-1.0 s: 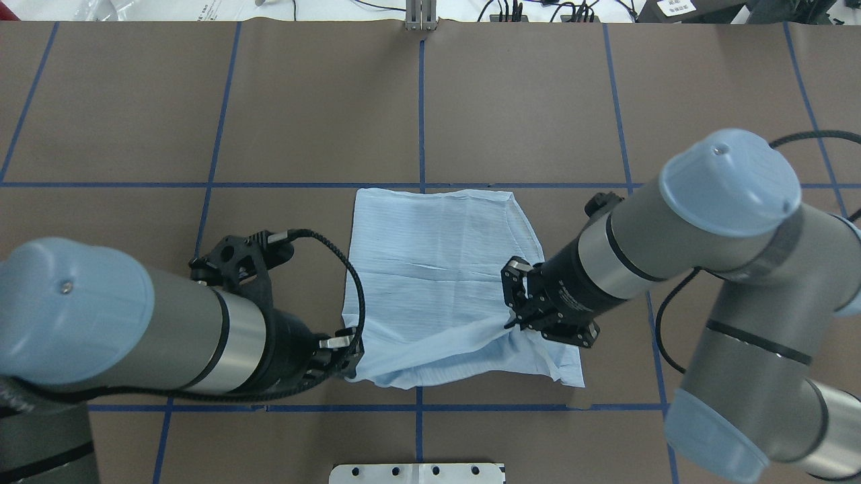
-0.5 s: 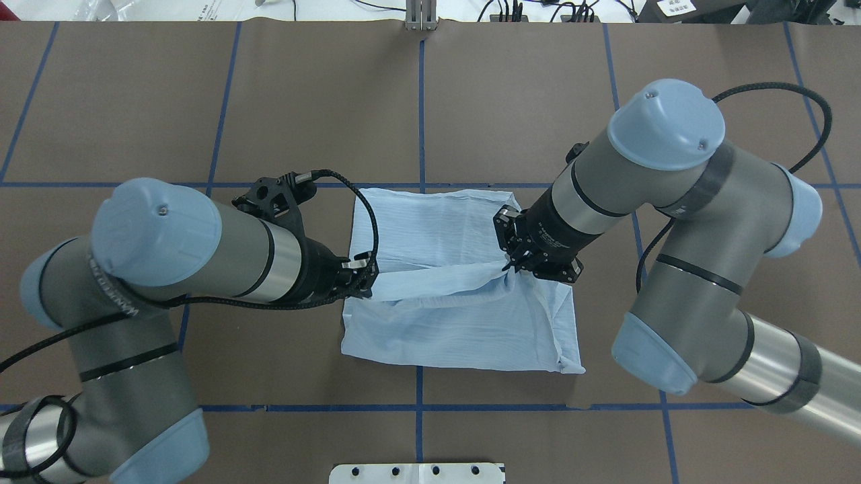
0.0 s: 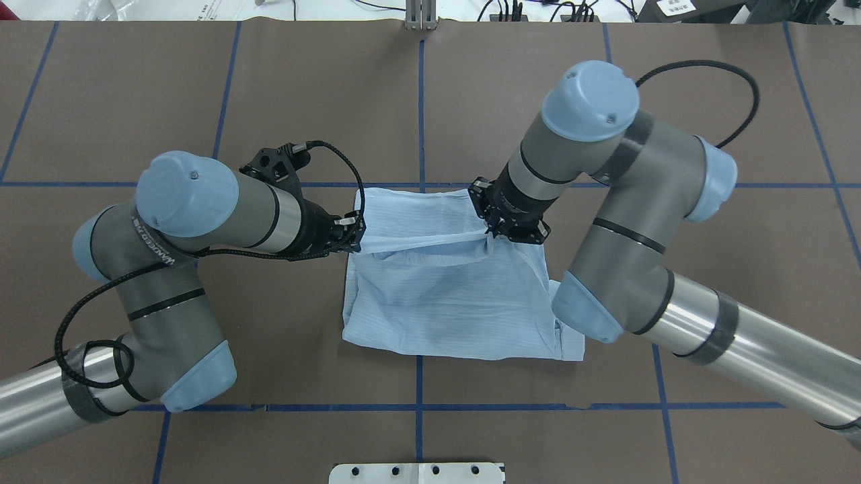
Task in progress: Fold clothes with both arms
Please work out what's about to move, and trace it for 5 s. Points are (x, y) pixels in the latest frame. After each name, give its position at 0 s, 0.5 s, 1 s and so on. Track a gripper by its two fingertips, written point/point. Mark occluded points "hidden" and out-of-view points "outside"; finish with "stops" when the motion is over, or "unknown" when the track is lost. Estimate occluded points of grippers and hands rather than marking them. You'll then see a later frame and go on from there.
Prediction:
robot's left gripper: (352, 232)/(353, 232) (361, 205)/(362, 205) (359, 200)/(367, 196) (337, 197)/(375, 178) (299, 192)/(341, 171) (277, 195)/(319, 175) (271, 197)/(314, 178) (267, 192)/(310, 173) (188, 144)/(233, 132) outside/(38, 96) outside
robot's right gripper: (478, 225)/(480, 227) (481, 209)/(483, 210) (476, 200)/(486, 207) (460, 179)/(499, 208) (427, 199)/(471, 224) (424, 217)/(472, 224) (439, 204)/(486, 202) (460, 167)/(507, 164) (536, 106)/(584, 103) (680, 81)/(730, 75) (810, 96)/(857, 85)

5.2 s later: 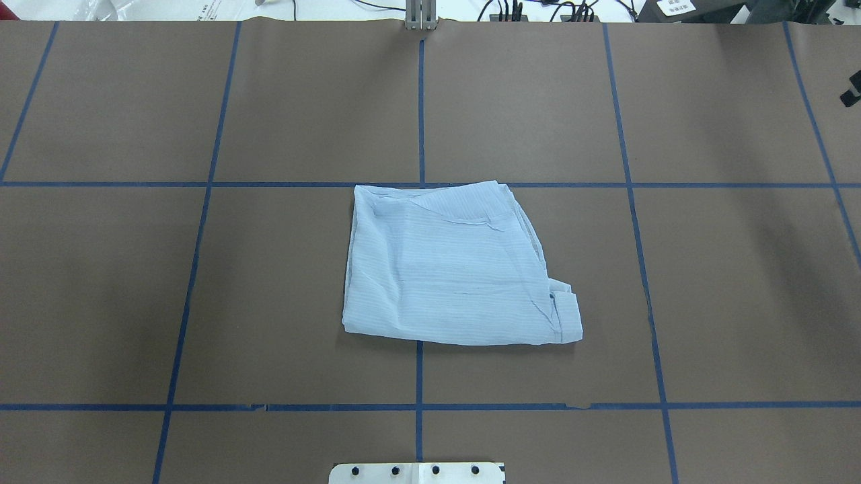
robot's right gripper: (846, 102)/outside outside outside outside outside stops

